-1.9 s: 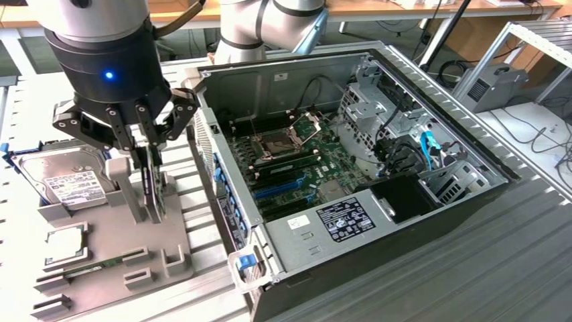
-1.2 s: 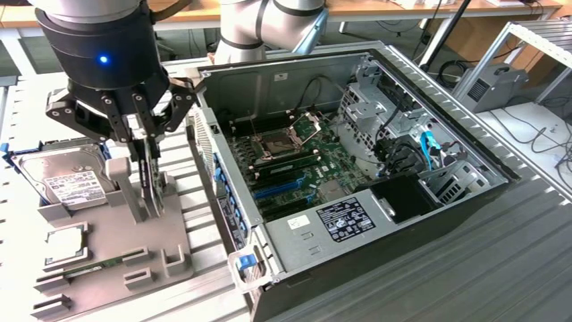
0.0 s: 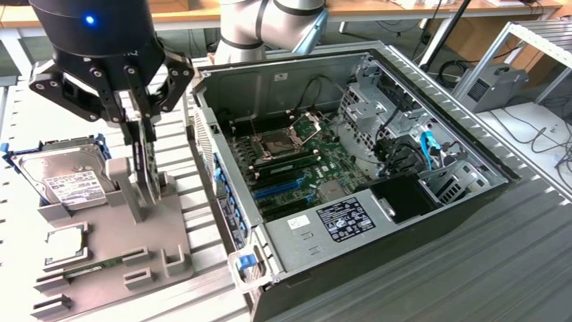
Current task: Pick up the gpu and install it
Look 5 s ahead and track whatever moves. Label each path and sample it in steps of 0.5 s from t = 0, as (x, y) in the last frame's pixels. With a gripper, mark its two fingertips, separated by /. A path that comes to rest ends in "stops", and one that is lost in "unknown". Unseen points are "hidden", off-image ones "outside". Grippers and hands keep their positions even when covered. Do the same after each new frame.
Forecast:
graphics card: (145, 159) (144, 158) (144, 157) (144, 156) (143, 154) (143, 153) (143, 152) (142, 150) stops
gripper: (150, 136)/(135, 139) (150, 135)/(134, 137) (149, 134)/(134, 136) (149, 132)/(133, 135) (148, 130)/(132, 133) (148, 129)/(132, 131) (147, 128)/(132, 130) (147, 126)/(131, 129) (147, 125)/(131, 128) stops

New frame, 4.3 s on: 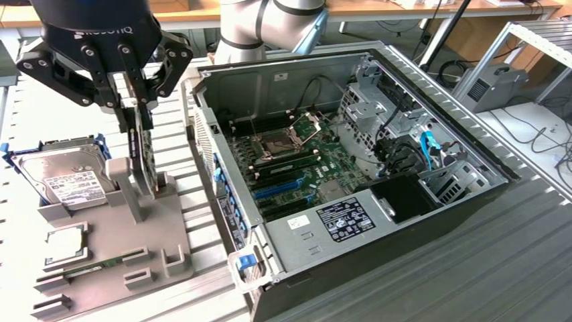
graphics card: (142, 148) (141, 147) (141, 145) (140, 143) (139, 141) (139, 140) (139, 139) (140, 139) (145, 137) (150, 136) (156, 135)
gripper: (146, 124)/(130, 127) (146, 122)/(130, 125) (145, 120)/(129, 122) (145, 117)/(128, 120) (144, 115)/(127, 118) (144, 114)/(127, 116) (144, 114)/(127, 116) (147, 113)/(130, 115) (151, 113)/(134, 115) (156, 112)/(140, 114) (161, 111)/(145, 113)

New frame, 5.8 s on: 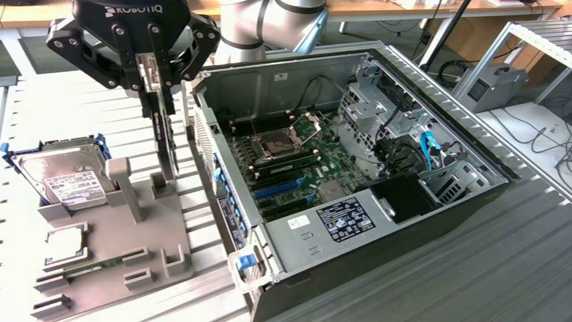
graphics card: (164, 133) (168, 132) (173, 131) (178, 130) (183, 129) (188, 128) (193, 127) (198, 127) (203, 126) (206, 125) (210, 125)
gripper: (169, 110)/(153, 112) (173, 109)/(157, 111) (178, 108)/(162, 110) (183, 107)/(167, 109) (187, 106)/(172, 108) (191, 106)/(176, 108) (198, 105)/(183, 107) (202, 104)/(187, 106) (207, 103)/(192, 105) (210, 103)/(196, 104) (215, 102)/(200, 104)

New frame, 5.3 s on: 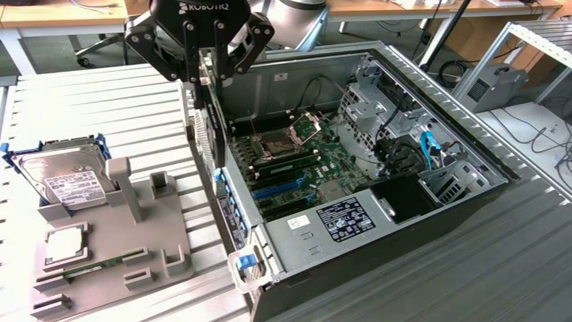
graphics card: (213, 124) (217, 124) (220, 123) (223, 123) (227, 122) (230, 122) (232, 121) (235, 121) (237, 120) (240, 120) (243, 119)
gripper: (217, 101)/(203, 103) (220, 101)/(206, 103) (224, 101)/(210, 102) (227, 100)/(213, 102) (229, 100)/(215, 102) (232, 100)/(218, 101) (234, 99)/(220, 101) (236, 99)/(223, 101) (239, 99)/(225, 100) (241, 98)/(228, 100) (244, 98)/(231, 100)

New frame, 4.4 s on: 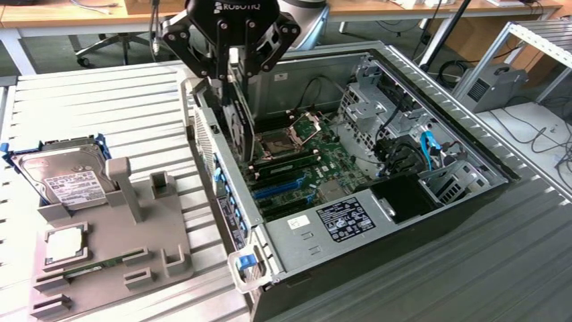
graphics card: (240, 120) (242, 119) (245, 119) (249, 119) (253, 118) (261, 116) (265, 115) (268, 115) (271, 114) (274, 114) (277, 113)
gripper: (241, 98)/(227, 100) (244, 98)/(230, 100) (246, 98)/(233, 99) (249, 97)/(236, 99) (253, 97)/(240, 98) (261, 96)/(248, 97) (265, 95)/(253, 97) (268, 95)/(256, 97) (271, 95)/(259, 96) (274, 94)/(261, 96) (277, 94)/(264, 96)

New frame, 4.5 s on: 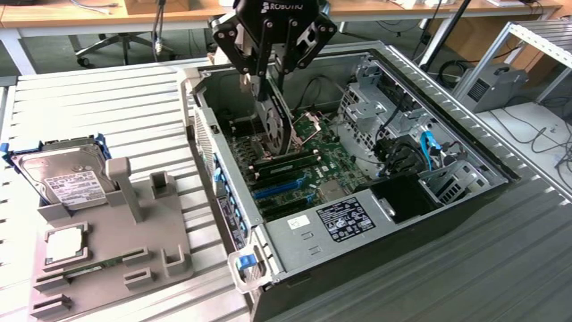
graphics card: (274, 114) (277, 113) (280, 112) (283, 111) (286, 111) (289, 110) (292, 109) (295, 109) (298, 108) (301, 108) (304, 107)
gripper: (274, 94)/(261, 96) (277, 94)/(264, 96) (280, 94)/(268, 95) (283, 93)/(271, 95) (285, 92)/(274, 94) (288, 92)/(276, 93) (290, 92)/(279, 93) (293, 91)/(281, 93) (296, 90)/(285, 92) (299, 90)/(288, 91) (302, 89)/(291, 91)

